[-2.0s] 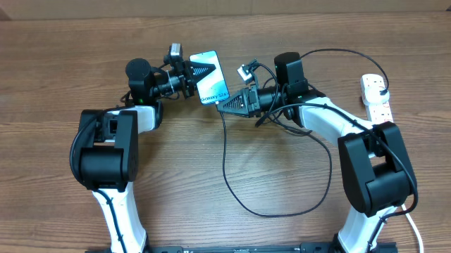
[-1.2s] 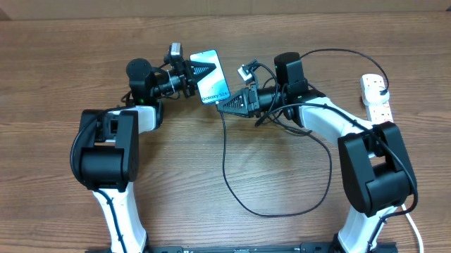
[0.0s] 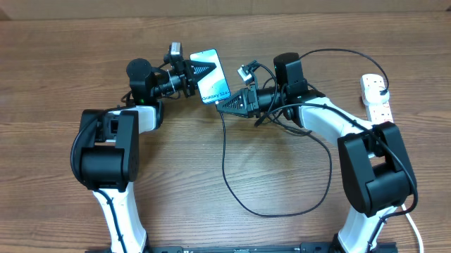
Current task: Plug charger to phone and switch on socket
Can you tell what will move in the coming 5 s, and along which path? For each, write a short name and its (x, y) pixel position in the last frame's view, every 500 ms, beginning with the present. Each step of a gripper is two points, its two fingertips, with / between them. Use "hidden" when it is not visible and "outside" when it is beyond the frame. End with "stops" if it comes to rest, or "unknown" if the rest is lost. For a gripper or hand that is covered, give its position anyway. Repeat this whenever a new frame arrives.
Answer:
Galaxy smartphone: (210, 76) (210, 76) (210, 76) (211, 76) (212, 75) (214, 75) (213, 76) (213, 75) (217, 80) (224, 91) (227, 97)
robot's left gripper: (215, 67)/(215, 67) (215, 67)/(215, 67) (215, 67)/(215, 67) (218, 67)/(218, 66) (218, 66)/(218, 65) (220, 68)/(220, 67) (220, 68)/(220, 67) (220, 67)/(220, 66) (219, 65)/(219, 65) (235, 85)/(235, 85) (236, 92)/(236, 91)
robot's right gripper: (220, 108)/(220, 108) (220, 108)/(220, 108) (221, 106)/(221, 107) (223, 104)/(223, 104) (223, 104)/(223, 104) (223, 107)/(223, 107) (222, 107)/(222, 107) (222, 105)/(222, 105) (221, 103)/(222, 103) (222, 94)/(224, 96) (222, 88)/(227, 91)

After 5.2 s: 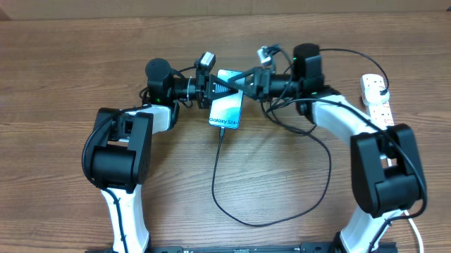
Galaxy smartphone: (227, 99) (226, 102) (225, 108) (222, 115) (221, 116) stops
robot's left gripper: (236, 92)/(236, 91) (235, 94)/(235, 94) (231, 100)/(232, 100) (225, 108)/(225, 107) (218, 110)/(223, 106) (214, 112)/(220, 107) (209, 115)/(217, 109) (203, 116)/(215, 106) (185, 120)/(197, 111) (170, 104)/(201, 93) (166, 113)/(201, 106)
robot's right gripper: (232, 81)/(237, 86) (250, 86)/(257, 94) (251, 94)/(261, 100) (251, 93)/(261, 99) (251, 95)/(262, 100) (251, 95)/(262, 100) (251, 96)/(262, 101) (251, 96)/(263, 101) (290, 86)/(311, 94) (368, 101)/(370, 103) (375, 106)/(375, 106)

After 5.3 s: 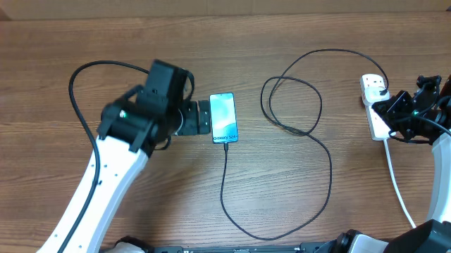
robot's left gripper: (166, 117)/(205, 116) (163, 126)/(201, 126) stops
robot's right gripper: (375, 107)/(375, 107) (381, 107)/(381, 107) (390, 101)/(390, 101) (397, 98)/(397, 98) (393, 100)/(393, 100) (389, 104)/(389, 104) stops

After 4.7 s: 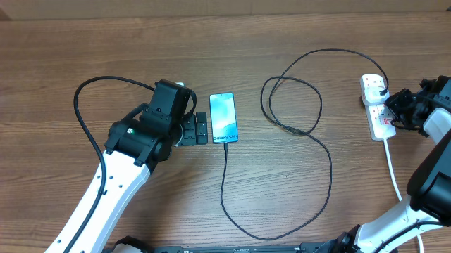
robot's right gripper: (388, 103)/(388, 103) (386, 104)/(386, 104) (383, 106)/(383, 106) (375, 92)/(375, 92) (332, 88)/(332, 88) (284, 117)/(284, 117) (279, 151)/(293, 147) (270, 153)/(299, 146) (278, 142)/(309, 136) (295, 139)/(325, 132) (303, 147)/(334, 143)

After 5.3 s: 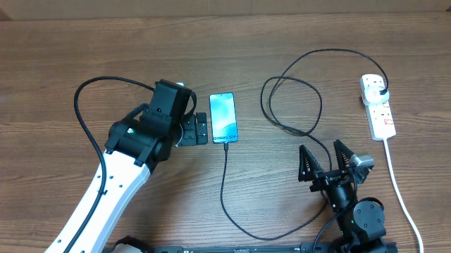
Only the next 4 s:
robot's left gripper: (163, 126)/(201, 125) (163, 126)/(201, 125) (124, 132)/(168, 128) (95, 156)/(132, 144) (103, 147)/(137, 140) (109, 153)/(142, 145) stops

